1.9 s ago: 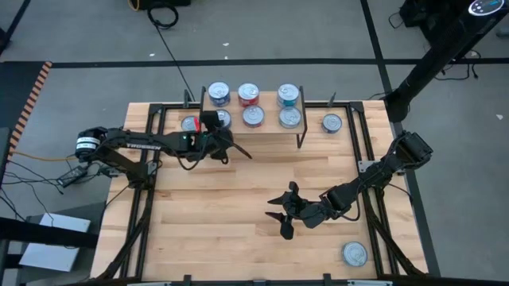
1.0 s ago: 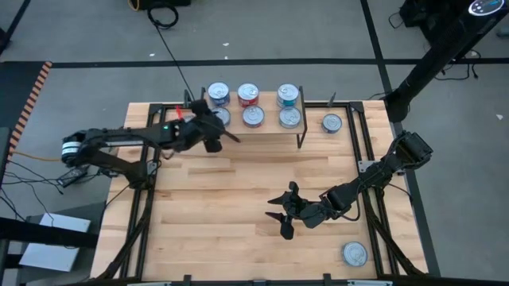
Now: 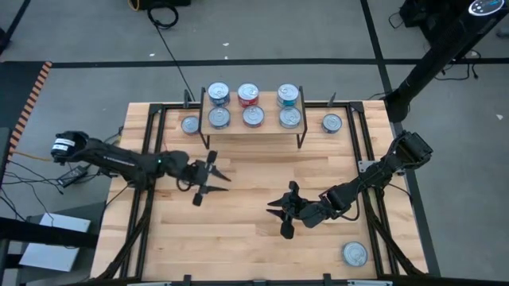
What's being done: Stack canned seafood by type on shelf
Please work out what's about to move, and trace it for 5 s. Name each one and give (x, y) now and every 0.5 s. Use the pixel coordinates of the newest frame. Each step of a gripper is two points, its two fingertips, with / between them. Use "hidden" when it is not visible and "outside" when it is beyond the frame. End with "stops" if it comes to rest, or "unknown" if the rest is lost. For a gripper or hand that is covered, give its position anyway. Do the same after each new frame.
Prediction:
teal-label seafood can: (355, 254) (355, 254) (355, 254) (355, 254) (355, 254) (354, 252) (336, 241) (324, 233) (326, 232) (319, 228) (299, 222)
robot's left gripper: (231, 181)/(229, 189) (229, 181)/(227, 188) (228, 186)/(228, 186) (228, 186)/(228, 186) (228, 186)/(228, 186) (227, 187)/(227, 187) (227, 187)/(227, 187) (228, 187)/(227, 187) (232, 188)/(232, 188) (235, 195)/(235, 196) (235, 199)/(235, 199)
robot's right gripper: (266, 210)/(268, 205) (265, 206)/(265, 203) (292, 241)/(293, 241) (341, 265)/(341, 264) (362, 256)/(362, 255) (350, 248)/(350, 248) (323, 227)/(323, 227) (329, 235)/(329, 234) (340, 232)/(340, 232) (333, 238)/(334, 238) (311, 218)/(311, 218)

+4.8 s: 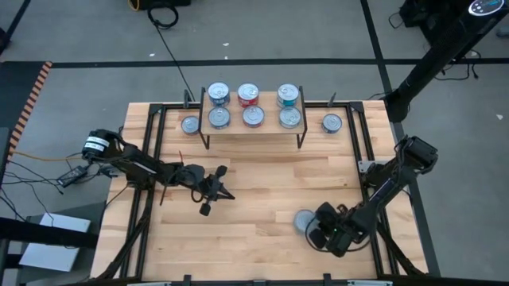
teal-label seafood can: (305, 222) (290, 221) (290, 221) (290, 221) (290, 221) (290, 221) (277, 218) (270, 213) (270, 211) (263, 200) (257, 191)
robot's left gripper: (235, 199)/(235, 199) (235, 199)/(235, 199) (235, 198)/(235, 199) (235, 198)/(235, 198) (235, 198)/(235, 198) (235, 197)/(235, 198) (236, 196)/(236, 197) (236, 195)/(236, 195) (240, 189)/(240, 190) (257, 189)/(257, 189) (257, 169)/(257, 169)
robot's right gripper: (319, 227)/(319, 227) (303, 229)/(303, 228) (301, 228)/(301, 228) (293, 216)/(293, 216) (287, 207)/(287, 207) (289, 220)/(289, 219) (277, 218)/(277, 218) (265, 212)/(265, 212) (281, 232)/(281, 232) (271, 213)/(271, 212) (268, 215)/(268, 214)

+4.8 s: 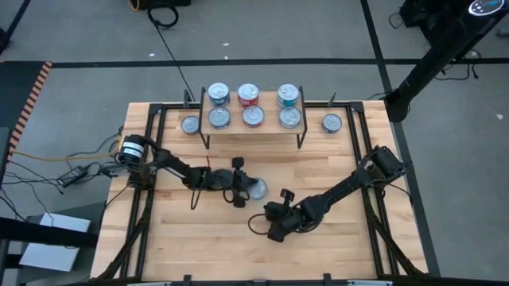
teal-label seafood can: (256, 189) (258, 195) (259, 201) (258, 199) (255, 199) (254, 200) (252, 201) (252, 202) (250, 205) (244, 208) (242, 208)
robot's left gripper: (258, 181)/(258, 182) (254, 180)/(254, 180) (256, 180)/(256, 180) (256, 187)/(256, 187) (256, 187)/(256, 187) (255, 191)/(255, 191) (254, 197)/(254, 198) (245, 192)/(245, 192) (229, 202)/(229, 202) (227, 211)/(227, 211) (228, 210)/(228, 210)
robot's right gripper: (269, 214)/(269, 213) (266, 214)/(266, 214) (267, 215)/(267, 215) (263, 209)/(264, 208) (261, 207)/(261, 206) (256, 204)/(257, 204) (254, 201)/(254, 201) (255, 201)/(255, 201) (259, 202)/(259, 202) (255, 208)/(257, 204) (245, 212)/(247, 197)

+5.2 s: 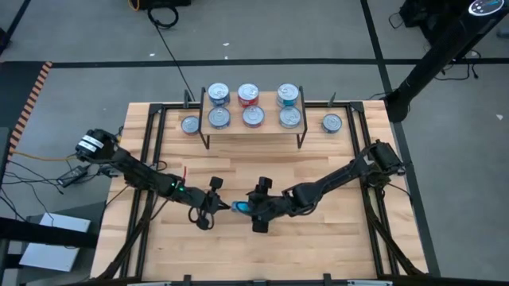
teal-label seafood can: (242, 207) (248, 209) (250, 208) (253, 199) (257, 183) (272, 138) (288, 121) (291, 118) stops
robot's right gripper: (245, 212)/(247, 196) (245, 215)/(249, 200) (251, 213)/(254, 201) (252, 211)/(254, 202) (258, 192)/(259, 183) (269, 145)/(270, 139) (287, 126)/(288, 120) (288, 130)/(291, 121) (289, 130)/(293, 118) (293, 123)/(301, 112) (291, 122)/(298, 111)

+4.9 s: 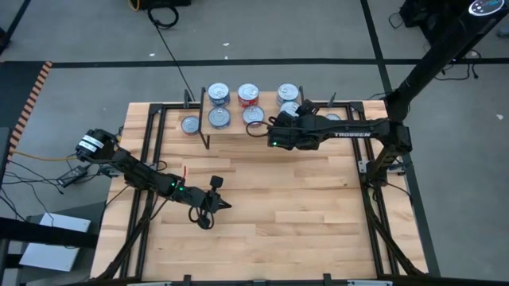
robot's left gripper: (231, 207)/(231, 207) (231, 207)/(231, 207) (232, 199)/(232, 199) (219, 165)/(219, 165) (192, 135)/(192, 135) (191, 131)/(191, 131) (194, 130)/(194, 130) (191, 127)/(191, 127) (188, 126)/(188, 126) (184, 132)/(184, 132) (185, 139)/(185, 139)
robot's right gripper: (291, 123)/(298, 112) (284, 139)/(286, 136) (260, 184)/(260, 184) (261, 195)/(261, 195) stops

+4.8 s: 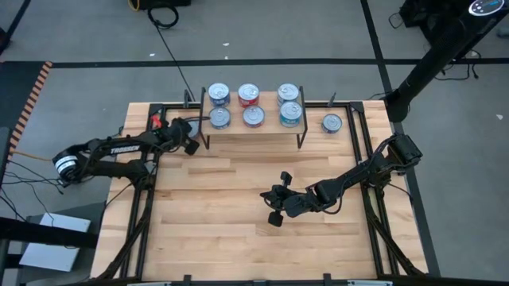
silver-top seafood can: (191, 128) (192, 134) hidden hidden hidden (218, 198) (235, 205) (250, 205) (254, 204) stops
robot's left gripper: (185, 136)/(185, 136) (183, 141)/(183, 141) (186, 149)/(186, 149) (185, 158)/(185, 158) (188, 173)/(188, 173) (212, 197)/(212, 197) (229, 204)/(229, 204) (251, 207)/(251, 207) (250, 196)/(250, 196) (242, 188)/(242, 188) (243, 187)/(243, 187)
robot's right gripper: (260, 195)/(260, 195) (260, 195)/(260, 195) (260, 196)/(260, 196) (260, 196)/(260, 196) (260, 196)/(260, 196) (260, 198)/(260, 198) (260, 199)/(260, 199) (262, 207)/(262, 206) (263, 209)/(263, 208) (261, 211)/(262, 209) (261, 217)/(261, 217)

